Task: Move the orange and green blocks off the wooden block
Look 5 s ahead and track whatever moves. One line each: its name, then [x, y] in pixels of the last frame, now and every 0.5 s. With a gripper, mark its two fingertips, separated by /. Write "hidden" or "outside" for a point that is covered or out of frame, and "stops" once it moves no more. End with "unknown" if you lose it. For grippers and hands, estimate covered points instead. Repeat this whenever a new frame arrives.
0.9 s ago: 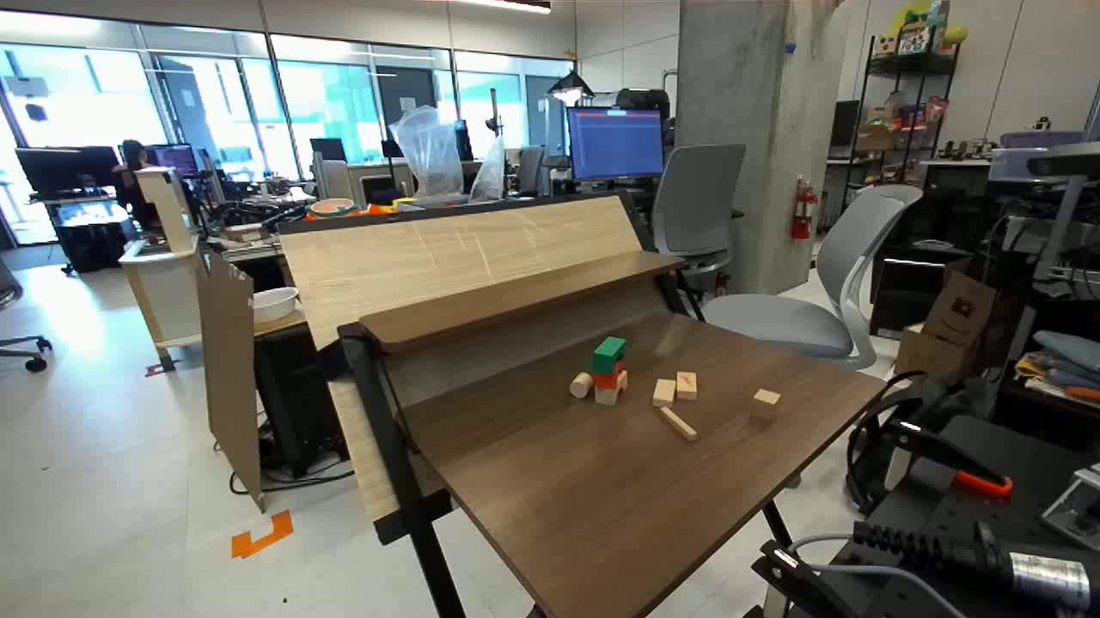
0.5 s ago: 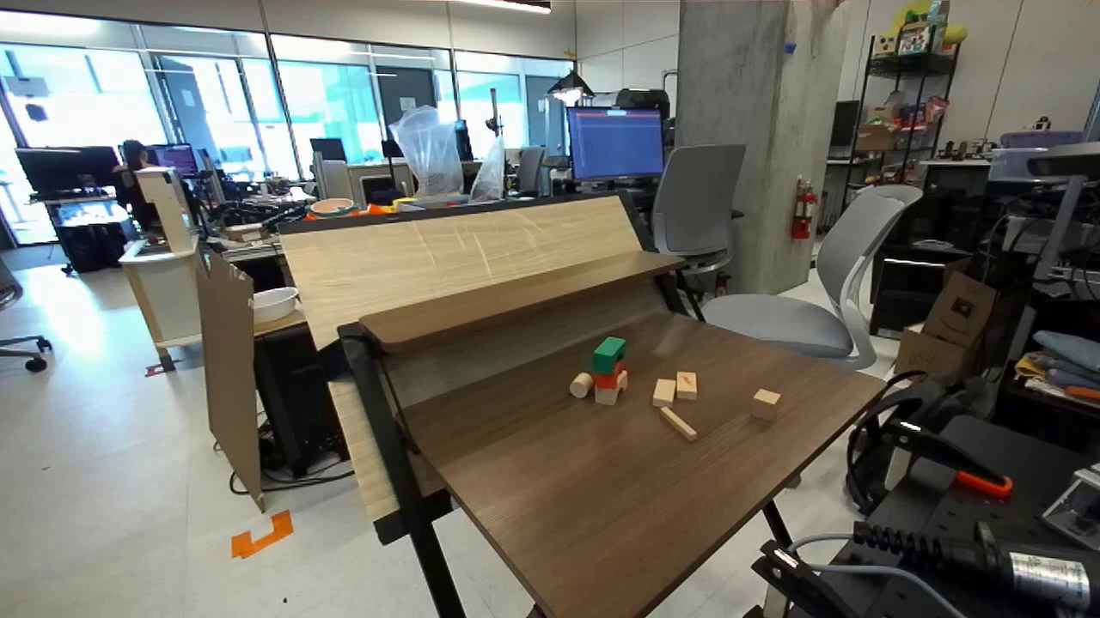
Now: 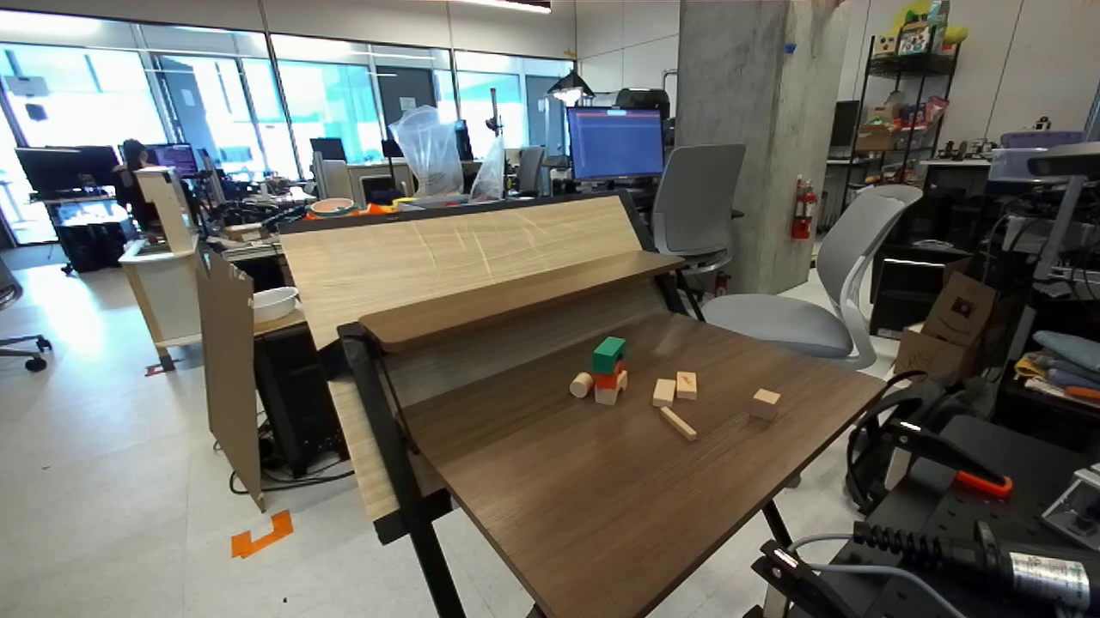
gripper: outside [817, 172]/[708, 164] [747, 227]/[674, 216] [680, 277]/[626, 264] [677, 276]/[625, 262] [680, 284]/[625, 279] [677, 294]/[625, 299] [647, 292]/[597, 294] [644, 290]/[595, 291] [612, 297]/[568, 290] [608, 323]/[567, 311]

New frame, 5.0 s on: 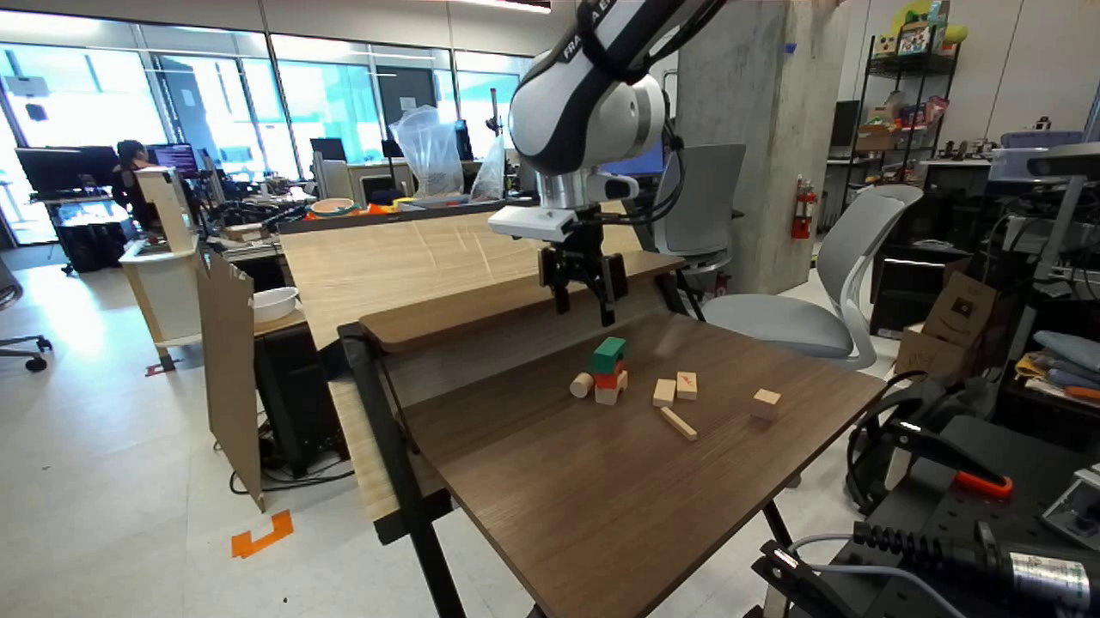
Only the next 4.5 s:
green block: [608, 354] [608, 354] [608, 354] [608, 354] [605, 354] [593, 355] [569, 363] [552, 391] [553, 411] [559, 414]
orange arch block: [608, 376] [608, 376] [608, 376] [608, 376] [607, 376] [598, 376] [574, 386] [557, 414] [557, 435] [562, 436]
gripper: [608, 323]/[567, 311] [622, 327]/[581, 316] [638, 341]/[594, 333] [639, 352]/[590, 345] [631, 366]/[596, 361] [613, 367]/[594, 364] [589, 374]/[570, 370] [568, 406]/[548, 403] [581, 427]/[546, 422] [597, 402]/[539, 394]

